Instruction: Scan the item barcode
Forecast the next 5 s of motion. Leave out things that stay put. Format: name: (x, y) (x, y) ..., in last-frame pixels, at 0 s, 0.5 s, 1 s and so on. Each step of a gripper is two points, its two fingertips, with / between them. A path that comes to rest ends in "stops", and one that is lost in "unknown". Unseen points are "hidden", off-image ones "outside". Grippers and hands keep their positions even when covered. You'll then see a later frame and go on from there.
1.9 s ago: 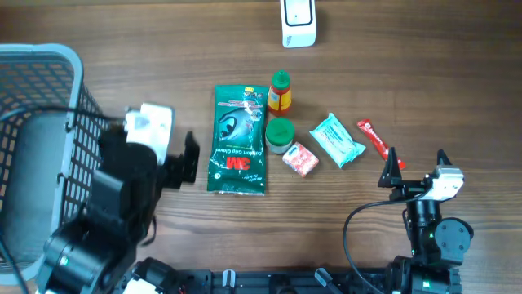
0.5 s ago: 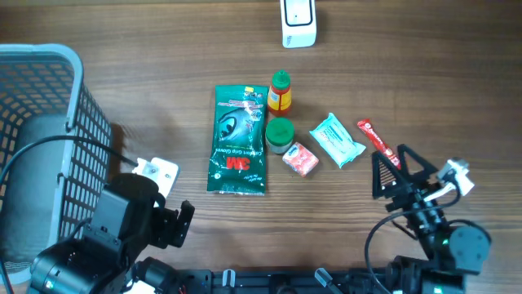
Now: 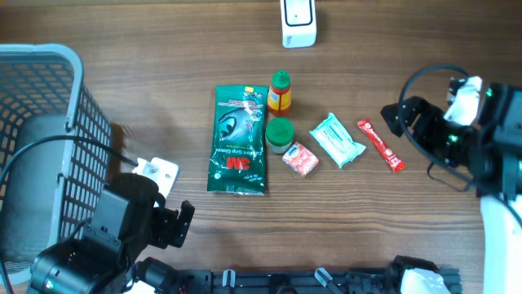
small pink tissue packet: (300, 159) (300, 159) (300, 159) (303, 164) (298, 179) (300, 195) (316, 135) (336, 55) (333, 16) (316, 3) hidden
robot's right gripper: (384, 111)/(415, 131) (319, 141)/(346, 162) (302, 148)/(326, 166) (308, 158)/(309, 158) (312, 178)/(313, 179) (314, 198)/(315, 199) (312, 172)/(313, 173) (360, 60)/(360, 61) (309, 16)/(310, 16) outside outside

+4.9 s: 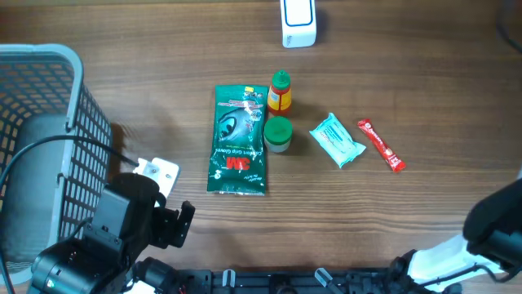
red stick sachet: (381, 145) (381, 145) (381, 145) (381, 145) (378, 144) (379, 138) (380, 134) (354, 135) (315, 145) (301, 144) (297, 135)
teal wipes packet: (337, 140) (337, 140) (337, 140) (337, 140) (337, 140) (337, 140) (337, 140) (328, 143) stops
robot's right gripper: outside outside (477, 1)/(520, 15) (362, 131)/(383, 133) (374, 145)/(395, 147) (383, 100)/(408, 113) (372, 128)/(388, 129) (362, 134)/(363, 134) (316, 143)/(316, 143) (296, 138)/(297, 139) (295, 129)/(295, 130)

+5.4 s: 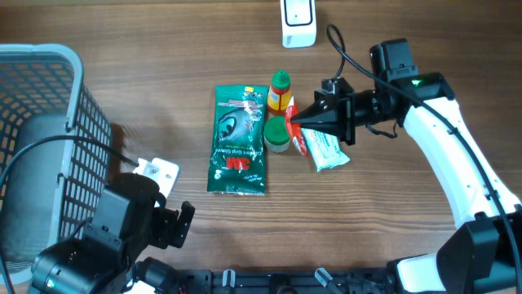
red stick sachet: (295, 127) (369, 158) (369, 102) (347, 51) (326, 11) hidden hidden (520, 141) stops
robot's right gripper: (293, 122)/(293, 122) (365, 152)/(365, 152) (385, 115)/(385, 115) (353, 12)/(353, 13) (323, 5)/(323, 5) outside outside outside (322, 96)/(366, 94) (296, 146)/(328, 132) (319, 143)/(329, 139)

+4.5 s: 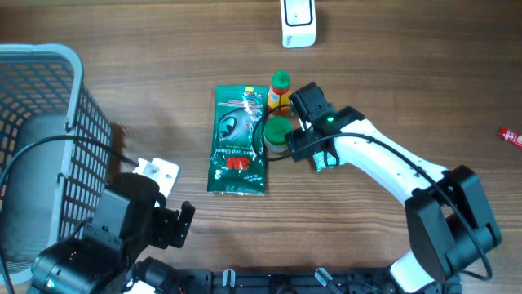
red stick sachet: (520, 141) (520, 141) (520, 141) (520, 141) (520, 141) (520, 141) (520, 141) (520, 141) (517, 146) (510, 159) (510, 159)
teal wipes packet: (325, 144) (317, 145) (306, 146) (284, 148) (291, 88) (299, 28) (300, 2) hidden hidden hidden (517, 137)
robot's right gripper: (296, 146)/(328, 132) (319, 143)/(329, 139) (285, 144)/(285, 144) (280, 137)/(280, 138) (372, 111)/(375, 111) (317, 9)/(319, 9) outside outside outside outside (264, 73)/(293, 75)

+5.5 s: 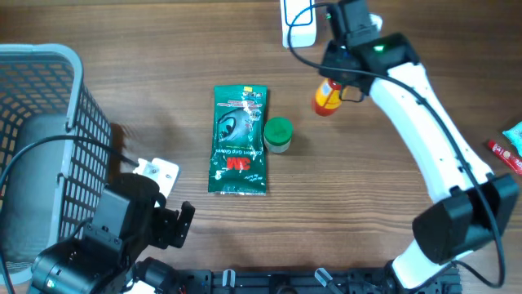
red sauce bottle with green cap: (330, 92) (333, 113) (333, 113) (333, 113) (316, 114) (301, 117) (301, 118) (298, 122) (321, 119) (356, 114) (385, 98)
robot's right gripper: (333, 65)/(349, 70) (325, 89)/(355, 97) (396, 50)/(415, 89) (338, 94)/(349, 128) (305, 102)/(319, 134) (305, 103)/(319, 135) (292, 108)/(312, 137) (281, 115)/(294, 135) (309, 106)/(313, 126) (297, 105)/(298, 125) (386, 80)/(404, 97)

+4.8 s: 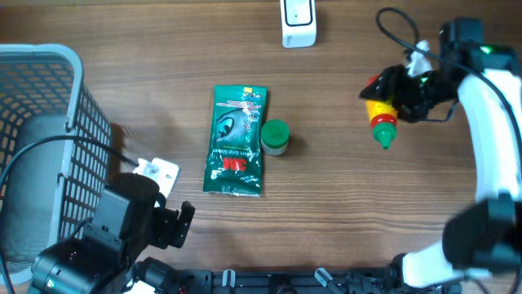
red sauce bottle with green cap: (381, 110) (352, 66) (305, 26) (400, 53) (518, 129) (518, 163) hidden (519, 167) stops
small jar with green lid: (275, 137) (275, 137) (275, 137) (275, 137) (275, 137) (275, 137) (275, 137) (275, 137) (281, 137) (314, 140) (314, 141)
robot's right gripper: (362, 96)/(378, 109) (336, 32)/(355, 45) outside outside/(409, 13) outside outside (314, 56)/(353, 74) (266, 116)/(293, 144) (272, 137)/(297, 142) (310, 113)/(352, 127) (304, 129)/(312, 161)

